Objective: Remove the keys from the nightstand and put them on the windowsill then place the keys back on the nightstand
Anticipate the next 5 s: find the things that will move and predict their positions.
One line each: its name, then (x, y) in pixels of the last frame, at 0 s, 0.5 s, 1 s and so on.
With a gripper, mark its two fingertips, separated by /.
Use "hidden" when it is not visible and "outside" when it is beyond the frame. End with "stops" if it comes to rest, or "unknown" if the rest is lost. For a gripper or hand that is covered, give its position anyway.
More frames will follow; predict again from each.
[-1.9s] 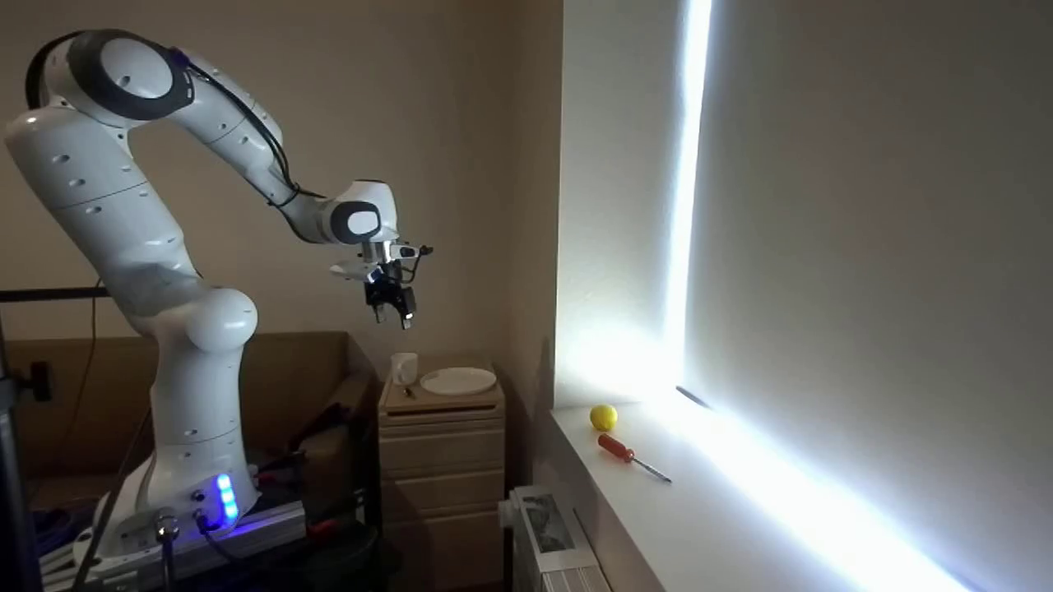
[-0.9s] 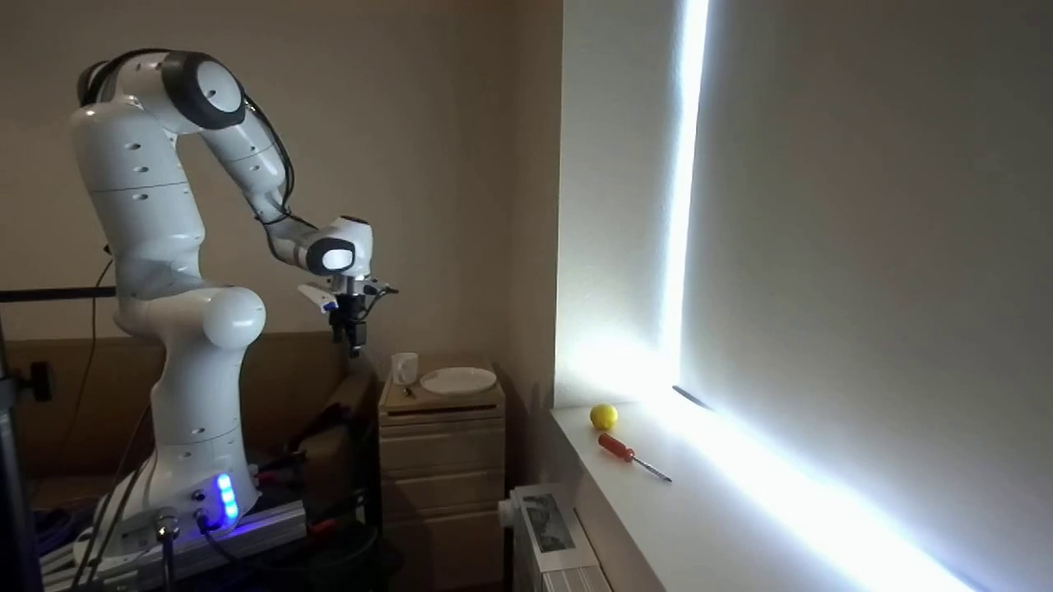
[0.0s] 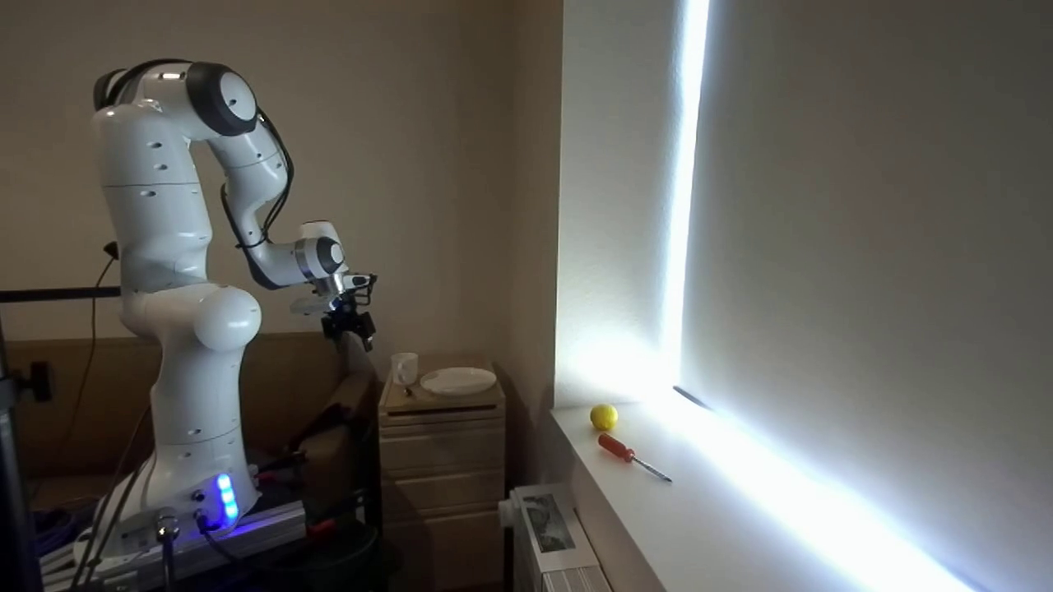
gripper: (369, 350)/(344, 351) (400, 326)/(376, 337) (393, 344)/(368, 351) (393, 360)/(366, 365) (401, 376)/(374, 380) (401, 377)/(374, 381) (403, 386)/(377, 384) (416, 389)/(390, 390) (419, 390)/(393, 391) (414, 393)/(397, 393) (412, 393)/(408, 393)

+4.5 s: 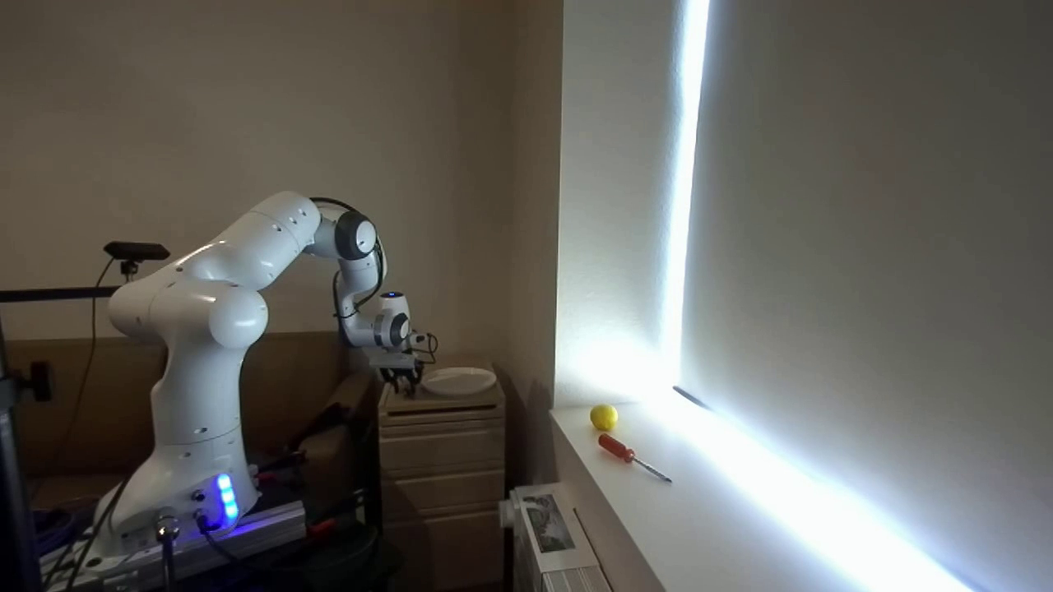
keys: (408, 391) (411, 390) (415, 382) (428, 371) (442, 365) (479, 378) (530, 389) (555, 395) (594, 423) (618, 461) (620, 479)
gripper: (413, 393)/(398, 393) (413, 393)/(408, 393) (416, 392)/(412, 392) (433, 368)/(429, 367) (446, 361)/(442, 360) (485, 375)/(482, 373) (551, 396)/(550, 393) (551, 392)/(551, 389) (604, 421)/(606, 418) (623, 470)/(628, 468) (624, 492)/(631, 491)

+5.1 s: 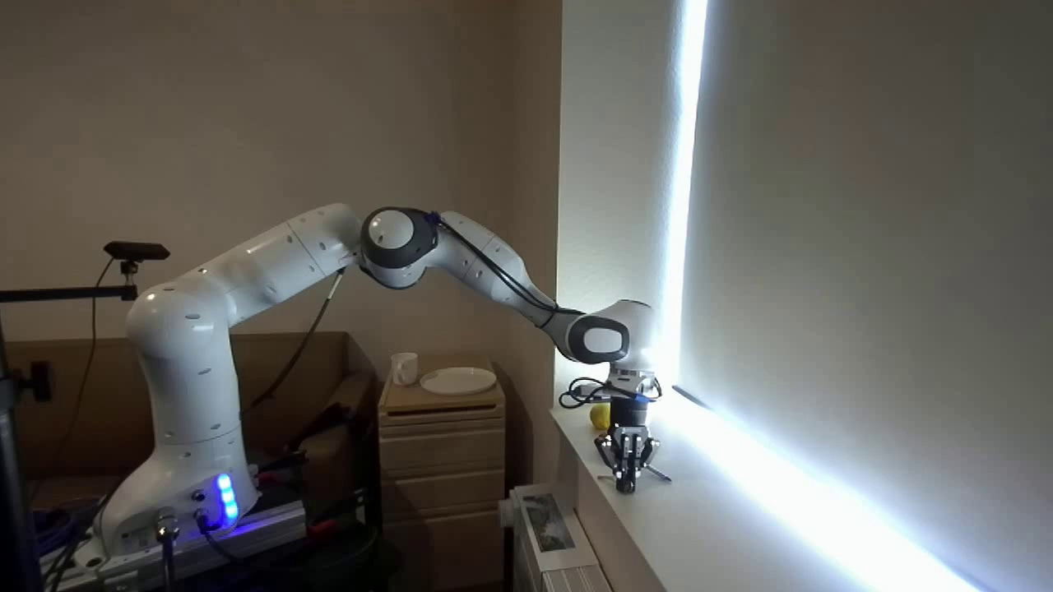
keys: (620, 482) (620, 482) (620, 482) (620, 482) (620, 482) (620, 482) (622, 482) (629, 483) (636, 482) (640, 479) (644, 476)
gripper: (623, 492)/(630, 491) (616, 480)/(641, 478) (642, 427)/(677, 415) (643, 393)/(674, 376) (614, 428)/(642, 419) (609, 463)/(636, 456) (611, 484)/(643, 475) (623, 482)/(643, 475) (633, 481)/(638, 479) (643, 451)/(647, 448) (605, 405)/(607, 403)

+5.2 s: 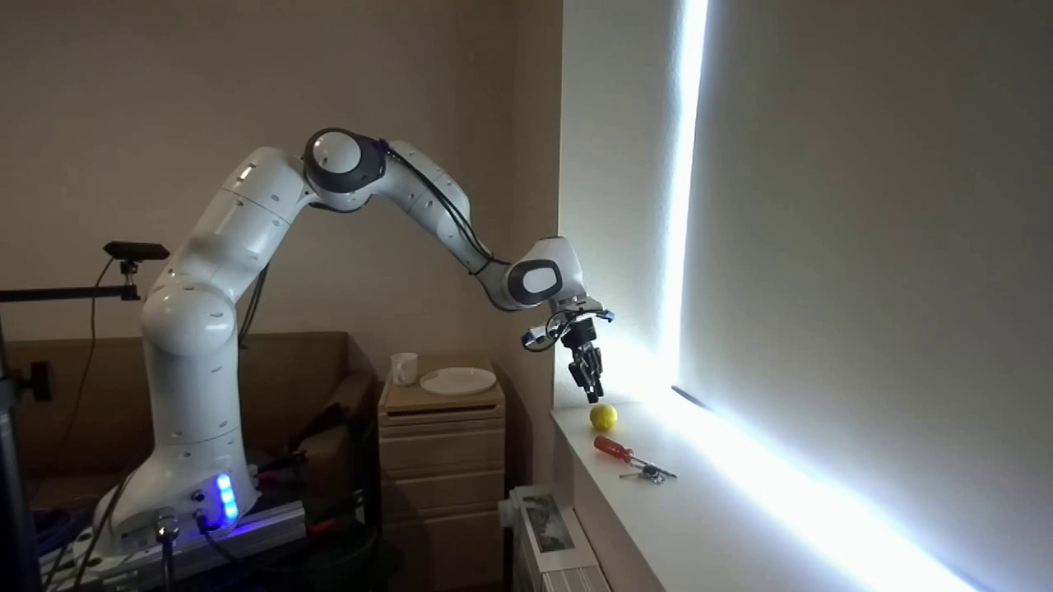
gripper: (596, 401)/(600, 396) (625, 455)/(637, 443) (645, 488)/(655, 470) (651, 477)/(658, 458) (647, 481)/(655, 462) (644, 481)/(652, 465) (644, 481)/(651, 466) (656, 469)/(665, 453) (643, 475)/(650, 459) (638, 506)/(647, 486) (674, 517)/(675, 484)

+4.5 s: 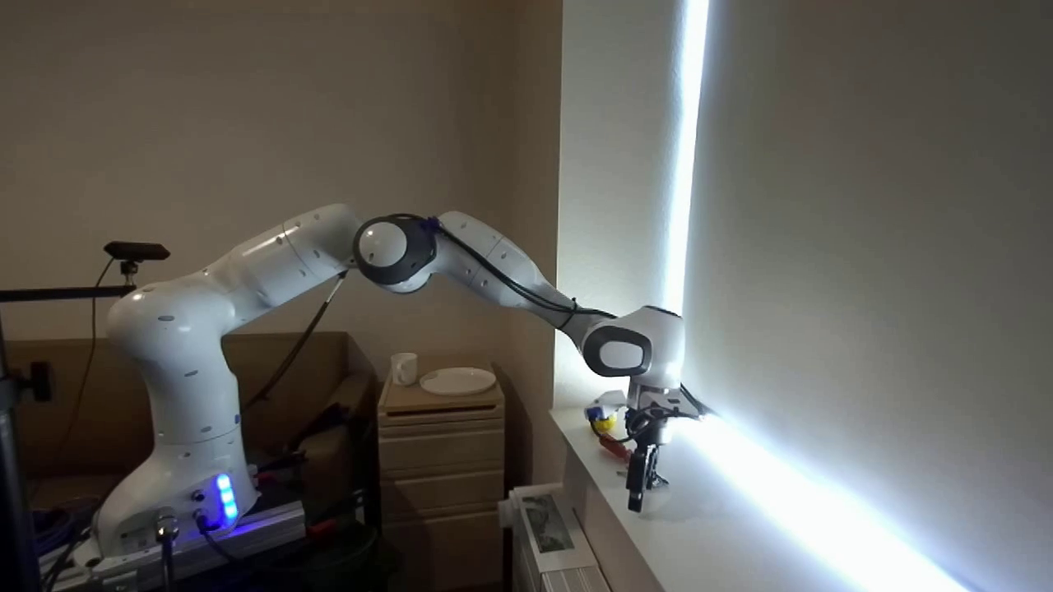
keys: (645, 475) (645, 475) (645, 475) (645, 475) (645, 475) (645, 475) (645, 475) (647, 477) (649, 479) (648, 455) (619, 405)
gripper: (638, 509)/(647, 488) (675, 516)/(676, 482) (661, 487)/(659, 455) (630, 475)/(623, 449) (630, 476)/(623, 453) (635, 480)/(629, 457) (641, 501)/(636, 477) (641, 494)/(638, 479) (641, 484)/(640, 482) (646, 455)/(644, 454) (619, 396)/(616, 395)

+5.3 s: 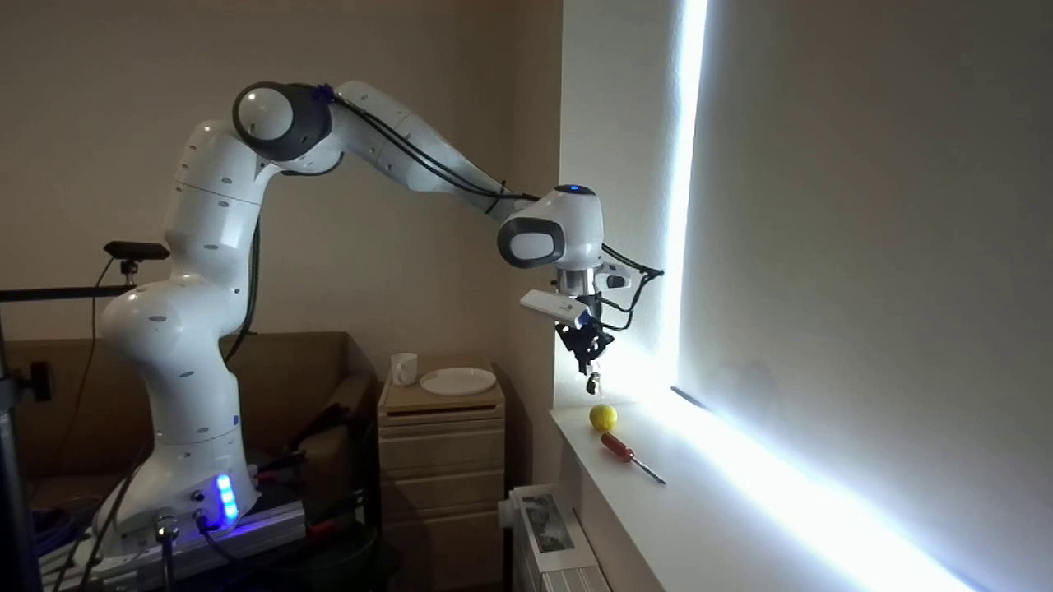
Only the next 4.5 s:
keys: (591, 380) (537, 374) (484, 369) (434, 363) (416, 358) (364, 346) (359, 346) (372, 361) (382, 372) (390, 380)
gripper: (589, 374)/(587, 373) (558, 358)/(555, 357) (512, 363)/(509, 362) (436, 357)/(433, 357) (421, 353)/(418, 353) (365, 344)/(362, 344) (361, 342)/(359, 342) (375, 368)/(372, 369) (383, 367)/(381, 367) (390, 377)/(388, 377)

